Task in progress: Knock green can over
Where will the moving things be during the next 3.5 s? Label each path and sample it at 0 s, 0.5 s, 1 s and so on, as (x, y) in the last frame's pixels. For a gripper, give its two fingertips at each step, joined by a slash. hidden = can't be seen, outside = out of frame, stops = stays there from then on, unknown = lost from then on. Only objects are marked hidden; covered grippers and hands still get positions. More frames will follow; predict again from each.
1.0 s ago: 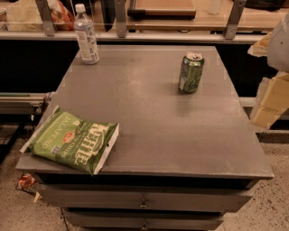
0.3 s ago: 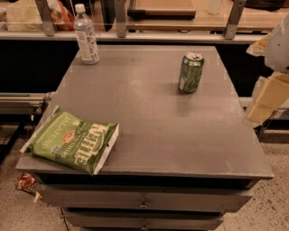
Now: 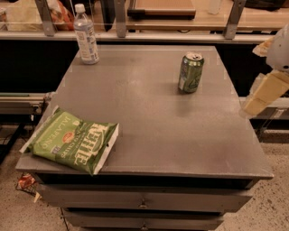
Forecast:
green soda can: (191, 73) (191, 73) (191, 73) (191, 73) (189, 73) (180, 75) (161, 83) (143, 91)
robot gripper: (244, 114)/(254, 51) (229, 104)/(248, 53) (213, 98)/(238, 58) (194, 95)/(221, 63) (177, 95)/(203, 63) (167, 94)/(191, 62) (161, 94)/(185, 62) (156, 94)/(179, 61)

